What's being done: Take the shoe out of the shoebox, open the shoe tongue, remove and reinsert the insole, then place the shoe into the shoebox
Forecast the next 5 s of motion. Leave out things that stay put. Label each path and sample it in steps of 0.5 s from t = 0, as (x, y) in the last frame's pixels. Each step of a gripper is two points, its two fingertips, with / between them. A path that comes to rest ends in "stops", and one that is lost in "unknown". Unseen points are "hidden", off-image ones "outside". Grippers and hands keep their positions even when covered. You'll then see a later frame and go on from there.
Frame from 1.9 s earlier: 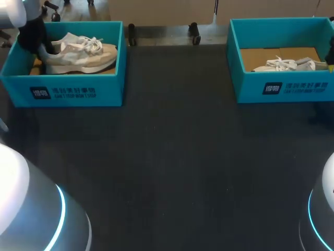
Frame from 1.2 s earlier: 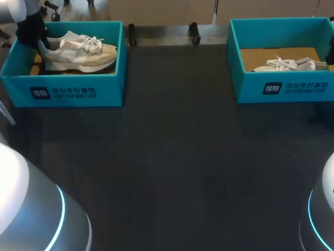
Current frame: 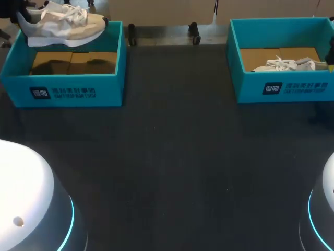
beige and white sneaker: (62, 27) (53, 17) (48, 17) (53, 16) (62, 16) (86, 23) (108, 45) (131, 73) (158, 101) (179, 112) (190, 130)
robot's left gripper: (27, 27)/(22, 27) (17, 17)/(12, 17) (13, 18)/(8, 18) (15, 17)/(10, 17) (22, 17)/(16, 17) (44, 26)/(37, 26) (62, 45)/(56, 45) (81, 72)/(74, 72) (106, 98)/(99, 97) (127, 112)/(120, 112) (138, 129)/(132, 129)

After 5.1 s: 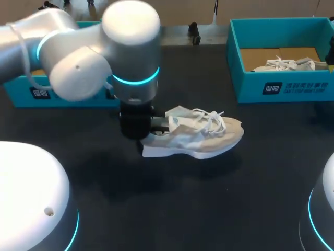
beige and white sneaker: (192, 134) (190, 141) (189, 148) (187, 155) stops
robot's left gripper: (141, 132)/(134, 132) (143, 145)/(137, 145) (142, 151)/(137, 151) (149, 154)/(133, 154) (154, 141)/(126, 145) (149, 132)/(120, 136) (150, 131)/(122, 136) (129, 123)/(103, 137) (114, 123)/(93, 144) (103, 131)/(86, 154) (101, 132)/(85, 155)

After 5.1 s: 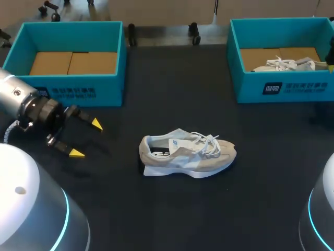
robot's left gripper: (101, 132)/(85, 155) (101, 132)/(85, 155) (101, 131)/(85, 154) (100, 133)/(92, 157) (98, 134)/(91, 158) (99, 132)/(95, 156) (106, 137)/(107, 162) (118, 137)/(118, 161) (130, 144)/(130, 168) (138, 148)/(137, 171) (142, 147)/(141, 170)

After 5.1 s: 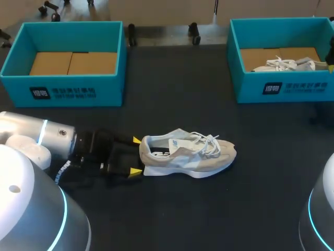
robot's left gripper: (142, 147)/(141, 170) (141, 145)/(140, 169) (149, 144)/(148, 168) (157, 144)/(156, 168) (162, 146)/(161, 169) (161, 146)/(160, 168) (157, 146)/(157, 168) stops
robot's right gripper: (331, 71)/outside (331, 71)/outside (331, 71)/outside (331, 71)/outside (331, 71)/outside (331, 71)/outside (331, 71)/outside (331, 71)/outside (323, 67)/outside (304, 73)/(333, 74) (283, 83)/(313, 83)

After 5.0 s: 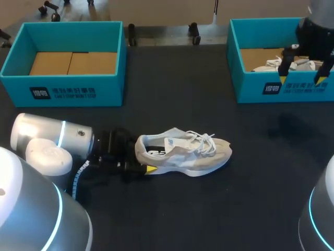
robot's right gripper: (283, 83)/(313, 83) (283, 82)/(312, 83) (261, 90)/(291, 91) (236, 104)/(267, 103) (207, 115)/(237, 116) (185, 122)/(214, 123) (186, 123)/(215, 124) (170, 130)/(200, 131) (161, 138)/(190, 138) (162, 141)/(191, 140) (159, 146)/(187, 143)

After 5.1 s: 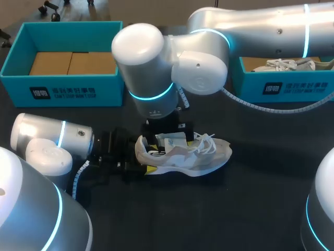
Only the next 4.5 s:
robot's right gripper: (159, 147)/(187, 144) (161, 150)/(188, 146) (163, 155)/(189, 148) (171, 153)/(195, 145) (179, 148)/(191, 144) (192, 143)/(192, 143) (205, 139)/(206, 138) (211, 142)/(220, 140) (215, 146)/(237, 143) (217, 146)/(243, 141)

